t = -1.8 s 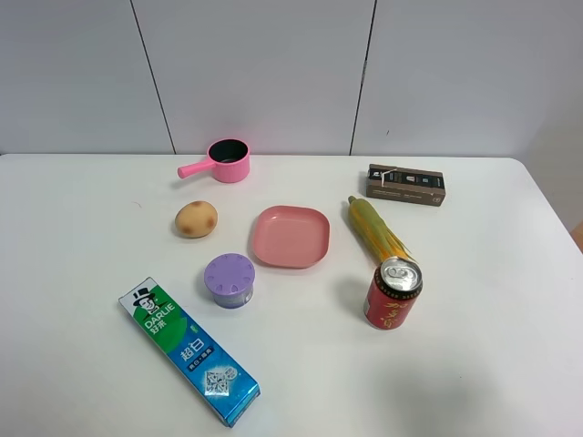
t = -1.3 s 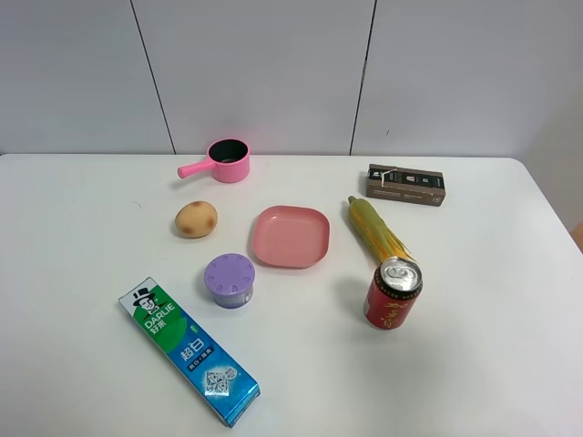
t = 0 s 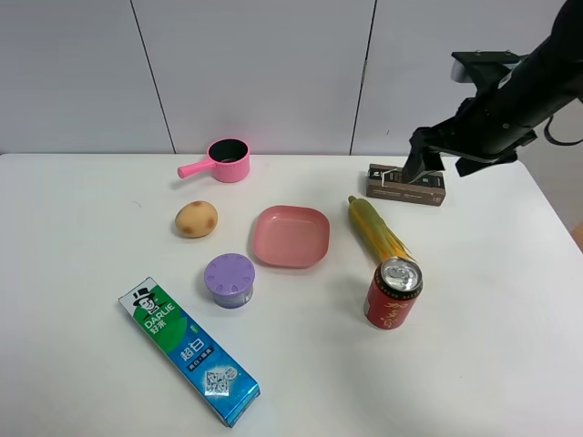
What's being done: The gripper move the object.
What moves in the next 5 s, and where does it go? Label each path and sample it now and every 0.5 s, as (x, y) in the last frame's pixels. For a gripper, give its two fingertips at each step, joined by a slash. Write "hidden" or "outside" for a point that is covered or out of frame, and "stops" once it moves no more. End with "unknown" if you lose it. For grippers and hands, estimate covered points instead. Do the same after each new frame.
yellow corn cob with green husk: (381, 234) (381, 234) (381, 234) (381, 234) (381, 234) (387, 225) (373, 179) (331, 172) (301, 197) (301, 216) (300, 230)
black robot gripper: (405, 182)/(461, 176) (394, 200)/(447, 193) (383, 217)/(433, 210) (373, 236)/(419, 228) (369, 249)/(411, 241) (377, 244)/(409, 235) (365, 201)/(395, 193) (323, 194)/(353, 185) (294, 218)/(322, 208) (295, 236)/(322, 226) (292, 249)/(319, 239)

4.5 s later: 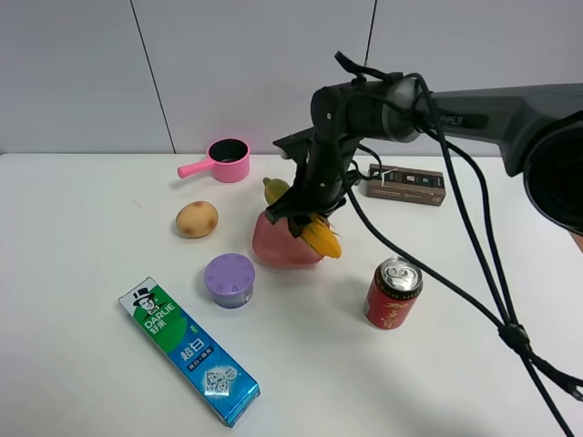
yellow corn cob with green husk: (302, 217) (300, 230) (297, 232) stops
black robot gripper: (295, 237)/(322, 227) (292, 250)/(319, 239) (288, 253)/(320, 239) (300, 160)/(348, 140) (332, 78)/(390, 56) outside outside outside outside outside outside

